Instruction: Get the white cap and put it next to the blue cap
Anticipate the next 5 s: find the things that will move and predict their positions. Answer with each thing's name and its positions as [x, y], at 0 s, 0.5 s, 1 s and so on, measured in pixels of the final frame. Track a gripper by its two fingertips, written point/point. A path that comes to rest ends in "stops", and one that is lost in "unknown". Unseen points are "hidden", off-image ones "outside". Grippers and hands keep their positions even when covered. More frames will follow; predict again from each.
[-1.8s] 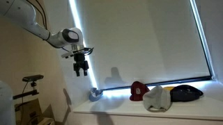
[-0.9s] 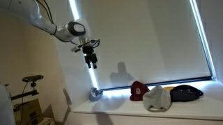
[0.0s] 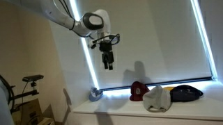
gripper: [113, 69]/[108, 68] [117, 89]/[112, 90] [129, 71]/[127, 71] [126, 68]/[125, 68] [109, 73]/[114, 68] [124, 69]/[131, 65] [131, 83]/[141, 73] [129, 80]/[139, 71] [128, 76]/[140, 73] [141, 80]/[154, 78] [149, 89]/[163, 87]

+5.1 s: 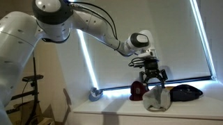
white cap: [157, 99] [157, 99] [157, 99] [157, 99] [157, 99] [156, 100] [153, 101] [152, 93] [140, 79] [125, 71] [110, 66]
gripper: [149, 91]/[163, 89] [146, 89]/[159, 87] [150, 93]/[163, 90] [151, 93]/[164, 91] [155, 96]/[169, 94] [154, 99]/[165, 98] [159, 101]/[162, 101] [157, 86]/[157, 86] [142, 69]/[142, 69] [126, 62]/[126, 61] [109, 58]/[109, 57]

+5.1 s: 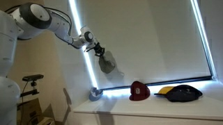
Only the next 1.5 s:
white cap: [106, 65] [94, 69] [93, 75] [99, 89]
gripper: [104, 58]/[104, 58] [90, 61]/[90, 61] [93, 67]/[93, 67] [93, 68]/[94, 66]

